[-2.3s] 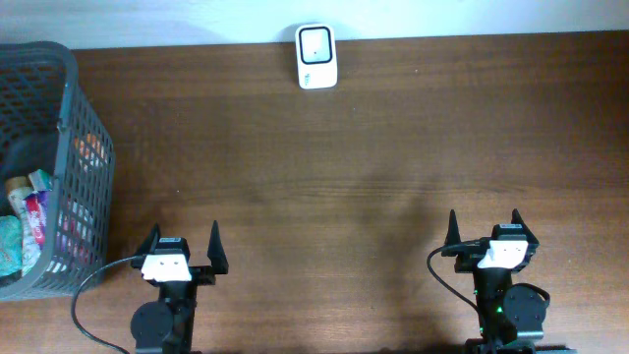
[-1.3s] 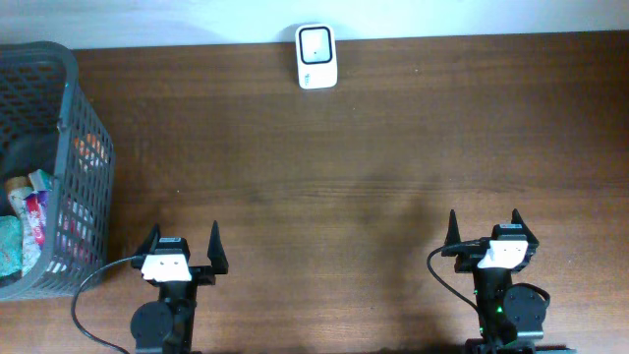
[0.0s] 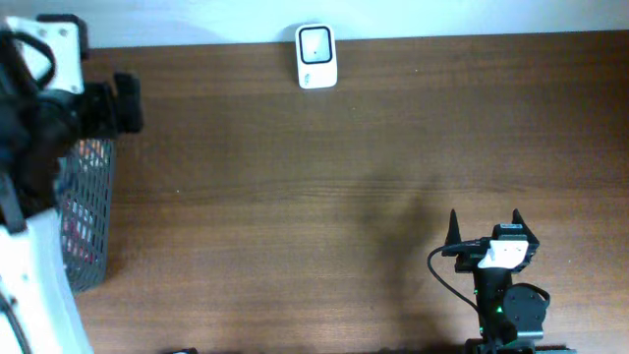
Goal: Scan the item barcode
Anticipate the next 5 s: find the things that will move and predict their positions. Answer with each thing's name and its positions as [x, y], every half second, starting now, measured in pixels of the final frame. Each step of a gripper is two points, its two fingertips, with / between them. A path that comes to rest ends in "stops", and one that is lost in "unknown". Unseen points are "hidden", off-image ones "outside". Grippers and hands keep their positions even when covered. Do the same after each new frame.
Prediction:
purple and red soft package: [51, 224] [51, 224] [51, 224] [32, 202] [55, 118] [179, 74] [295, 157] [297, 162] [303, 156] [323, 163] [337, 167]
robot's left gripper: [64, 87]/[135, 84] outside [32, 239]/[66, 208] [65, 232]/[72, 225] outside [212, 67]/[216, 66] [287, 154]/[296, 153] [286, 122]/[314, 122] [293, 152]/[293, 152] [106, 69]/[168, 53] outside

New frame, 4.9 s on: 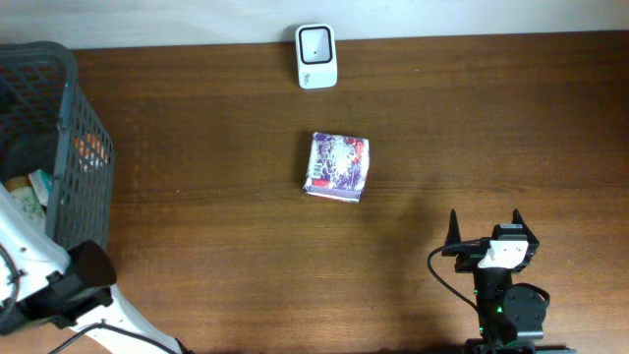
purple and red soft package: [337, 167] [337, 167] [337, 167] [337, 167] [337, 167] [337, 167] [339, 167] [348, 167] [357, 166] stops
small teal tissue pack: [41, 186] [41, 186] [34, 137] [25, 85] [155, 84] [280, 148] [293, 171] stops
robot's left gripper: outside [23, 194]/[61, 171] [43, 198]/[69, 183] [12, 161]/[13, 160] [244, 93]/[245, 93] [272, 158]/[276, 159] [273, 141]/[305, 149] [321, 177]/[335, 180] [83, 46]/[139, 32] outside/[39, 174] [23, 229]/[56, 215]

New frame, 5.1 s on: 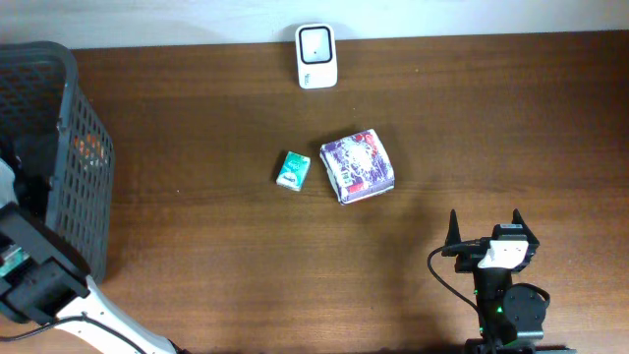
white tube with gold cap: hidden [10, 167] hidden hidden [3, 140] [206, 138] [271, 153] [268, 173] stops
small orange tissue pack: [90, 151] [90, 151] [90, 151] [90, 151] [90, 151] [90, 151] [90, 151] [90, 151] [90, 151] [92, 152] [160, 130]
robot's left gripper: [32, 225]/[42, 221] outside [42, 218]/[59, 206] [54, 226]/[79, 207] outside [229, 88]/[233, 88] [262, 165]/[278, 167] outside/[15, 40] [41, 161]/[66, 144] [81, 163]/[91, 158] [80, 163]/[80, 163]

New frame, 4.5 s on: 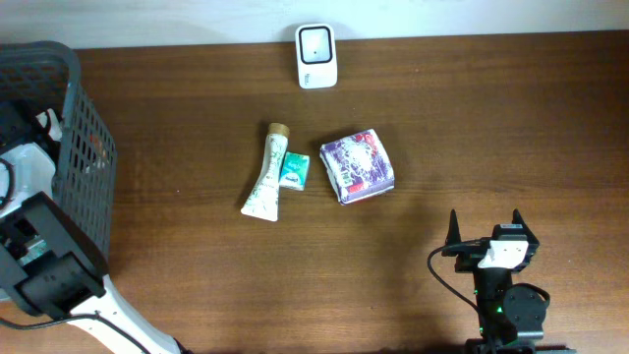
purple and red soft package: [357, 166] [357, 166] [357, 166] [357, 166] [357, 166] [357, 166] [357, 166] [357, 166] [360, 167] [369, 168] [374, 168]
small orange tissue pack: [92, 152] [160, 130] [227, 108] [246, 137] [242, 161] [242, 161] [242, 161] [242, 161] [242, 161] hidden [242, 161]
mint green wipes pouch: hidden hidden [27, 241] [27, 241] hidden [27, 241] [22, 226] [65, 125] [238, 110] [326, 162] [328, 165]
robot's left gripper: [81, 163]/[91, 158] [80, 163]/[80, 163] [149, 70]/[149, 70] [240, 155]/[240, 155] [110, 73]/[171, 63] outside/[24, 163] [40, 260]/[66, 240] outside [307, 129]/[318, 129] [328, 167]/[357, 167] [207, 84]/[260, 79]

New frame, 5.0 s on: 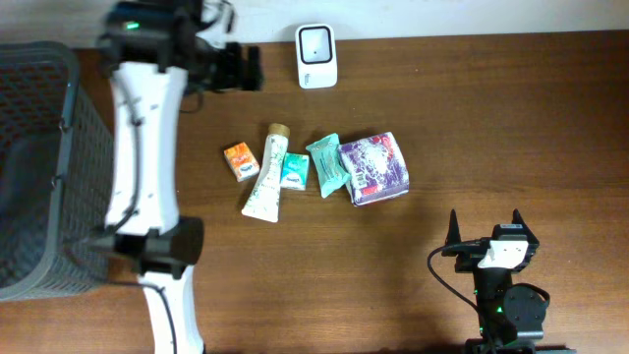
purple and red soft package: [374, 168] [374, 168] [374, 168] [374, 168] [374, 168] [392, 152] [413, 131] [402, 138] [391, 146] [388, 151] [391, 151]
robot's left gripper: [207, 84]/[260, 79] outside/[0, 99] outside stops
robot's right gripper: [455, 212]/[509, 211] [455, 212]/[509, 211] [453, 228]/[524, 207] [393, 106]/[422, 78] [411, 120]/[453, 122] [384, 164]/[395, 165] [451, 122]/[451, 122] [373, 124]/[420, 114] [401, 160]/[406, 160] [381, 149]/[408, 147] [377, 163]/[377, 162]

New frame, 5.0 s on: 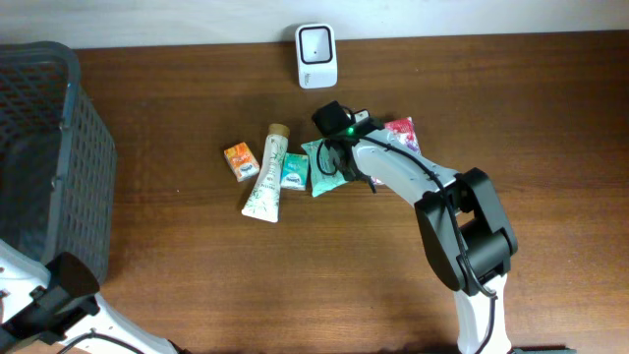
purple and red soft package: [391, 151] [407, 145] [428, 139] [369, 65] [390, 92] [431, 132] [431, 132] [453, 129] [403, 135] [369, 139] [359, 109]
robot's right gripper: [377, 163]/[377, 162] [417, 140]/[425, 147] [454, 131]/[479, 140] [418, 95]/[418, 95] [332, 33]/[332, 33] [443, 118]/[464, 120] [443, 131]/[449, 134] [465, 119]/[466, 119] [360, 113]/[402, 103] [377, 127]/[398, 135] [361, 82]/[361, 82]

